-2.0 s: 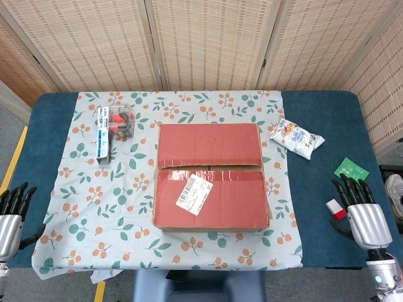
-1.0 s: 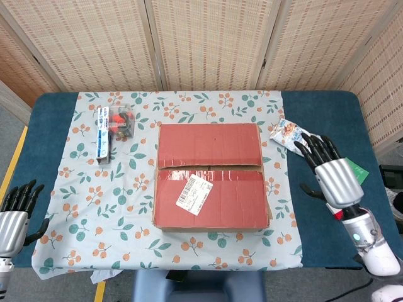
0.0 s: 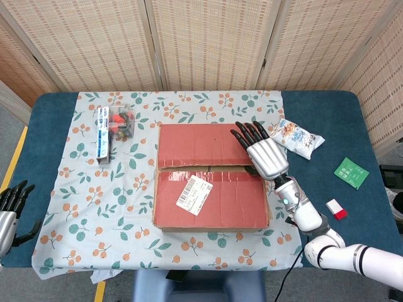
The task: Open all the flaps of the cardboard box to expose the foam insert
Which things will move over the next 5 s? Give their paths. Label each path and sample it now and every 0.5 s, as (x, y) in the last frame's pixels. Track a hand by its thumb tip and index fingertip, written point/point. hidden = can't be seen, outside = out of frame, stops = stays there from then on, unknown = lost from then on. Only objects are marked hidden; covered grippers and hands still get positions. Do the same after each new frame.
cardboard box with red flaps: (211, 178) (211, 178) (211, 165) (211, 169) (211, 175) (211, 176) (211, 176) (211, 176) (212, 181) (211, 193) (211, 197)
left robot hand: (40, 220)/(35, 185) (37, 218)/(30, 185) (35, 216)/(28, 182) (34, 214)/(26, 181) (38, 215)/(31, 181) (40, 214)/(33, 181) (38, 215)/(32, 181) (40, 215)/(34, 181) (45, 217)/(40, 183) (52, 220)/(50, 186) (52, 220)/(50, 187)
right robot hand: (245, 167)/(230, 130) (241, 145)/(229, 101) (251, 105)/(248, 60) (249, 105)/(247, 62) (254, 161)/(244, 116) (246, 184)/(239, 139) (244, 193)/(233, 151) (254, 208)/(238, 161) (274, 241)/(251, 184) (289, 294)/(261, 227) (294, 275)/(262, 225)

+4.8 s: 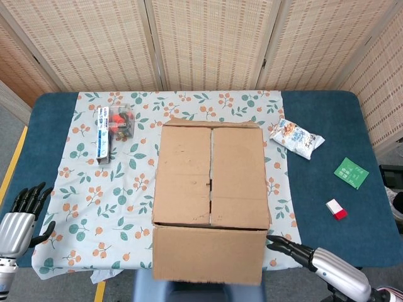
cardboard box with red flaps: (211, 199) (211, 194) (211, 194) (211, 194) (211, 194) (211, 194) (212, 193) (213, 194) (216, 194) stops
left robot hand: (54, 221)/(52, 187) (50, 219)/(47, 186) (46, 219)/(42, 185) (43, 220)/(38, 185) (43, 220)/(38, 185) (45, 220)/(40, 186) (53, 223)/(51, 188) (67, 223)/(67, 189) (94, 210)/(106, 196) (147, 198)/(159, 199) (189, 195)/(197, 197)
right robot hand: (315, 301)/(266, 237) (264, 236)/(254, 209) (225, 216)/(221, 190) (194, 200)/(194, 175) (196, 202)/(198, 177) (205, 199)/(211, 186) (245, 180)/(250, 168) (299, 200)/(309, 186) (337, 217)/(351, 202) (364, 220)/(377, 205) (382, 222)/(394, 206)

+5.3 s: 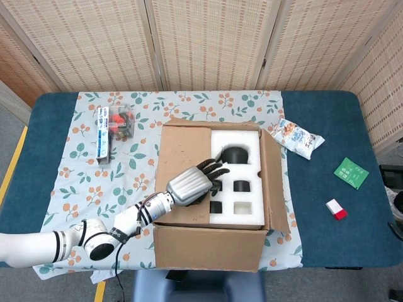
cardboard box with red flaps: (218, 194) (218, 194) (217, 194) (214, 193) (212, 191) (206, 187) (191, 185) (189, 185) (181, 188) (195, 189) (195, 189)
left robot hand: (205, 195)/(213, 195) (203, 194)/(211, 195) (201, 193)/(209, 193) (198, 188)/(206, 185) (182, 176)/(189, 170) (141, 165)/(139, 150) (106, 171)/(107, 154) (98, 178)/(105, 156) (70, 187)/(78, 155) (50, 209)/(55, 178) (29, 235)/(22, 201)
right robot hand: (389, 223)/(400, 206) (385, 221)/(397, 205) (383, 221)/(395, 206) (382, 224)/(393, 209) (386, 233)/(396, 216) (385, 236)/(395, 219) (378, 233)/(388, 216) (378, 233)/(387, 216) (374, 232)/(384, 215) (368, 220)/(384, 193) (346, 221)/(366, 184)

